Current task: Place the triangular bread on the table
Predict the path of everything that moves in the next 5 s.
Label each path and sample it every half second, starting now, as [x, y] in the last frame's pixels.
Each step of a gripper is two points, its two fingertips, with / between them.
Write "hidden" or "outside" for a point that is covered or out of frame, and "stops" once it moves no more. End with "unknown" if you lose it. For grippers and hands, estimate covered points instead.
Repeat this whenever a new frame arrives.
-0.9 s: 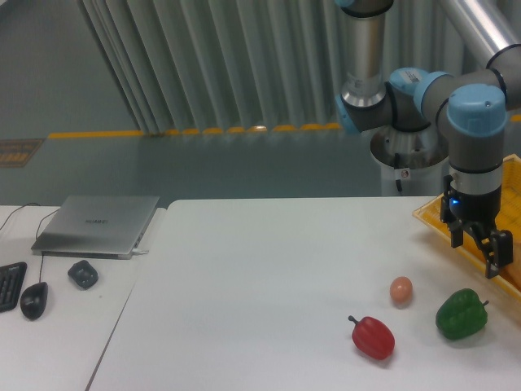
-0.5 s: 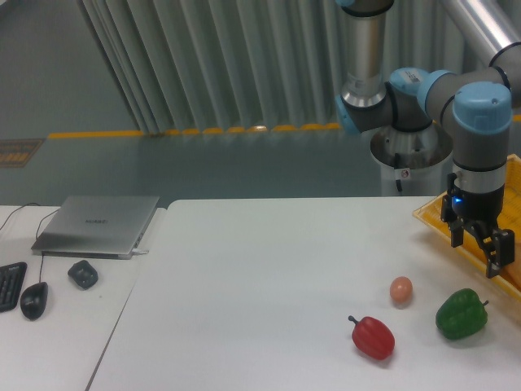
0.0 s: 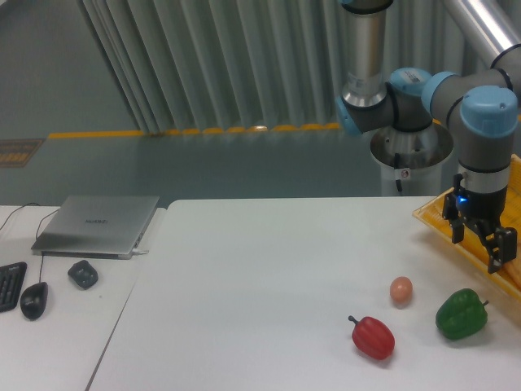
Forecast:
triangular bread: [519, 266] [519, 266] [519, 266] [519, 266] [519, 266] [519, 266] [519, 263] [519, 254] [519, 240] [500, 240] [466, 261]
gripper: [493, 268]/[458, 242] outside/[482, 231] outside/[507, 230] outside outside outside outside outside outside [510, 227]/[510, 227] [469, 248]/[469, 248]

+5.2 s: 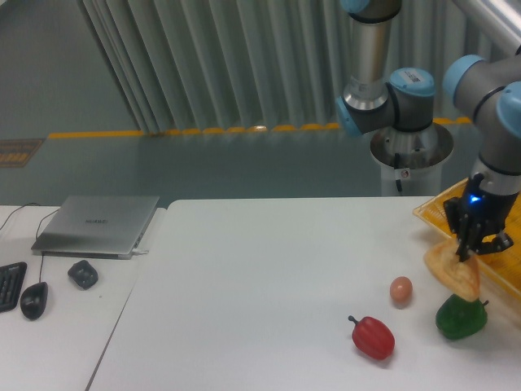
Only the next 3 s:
triangular bread: [454, 270] [435, 304] [429, 329] [423, 344] [418, 357] stops
gripper: [459, 258]/[459, 258] [439, 292]/[439, 292] [433, 316]/[433, 316] [445, 324]/[423, 317] [463, 320]/[416, 305] [480, 309]/[434, 293] [480, 287]/[440, 264]

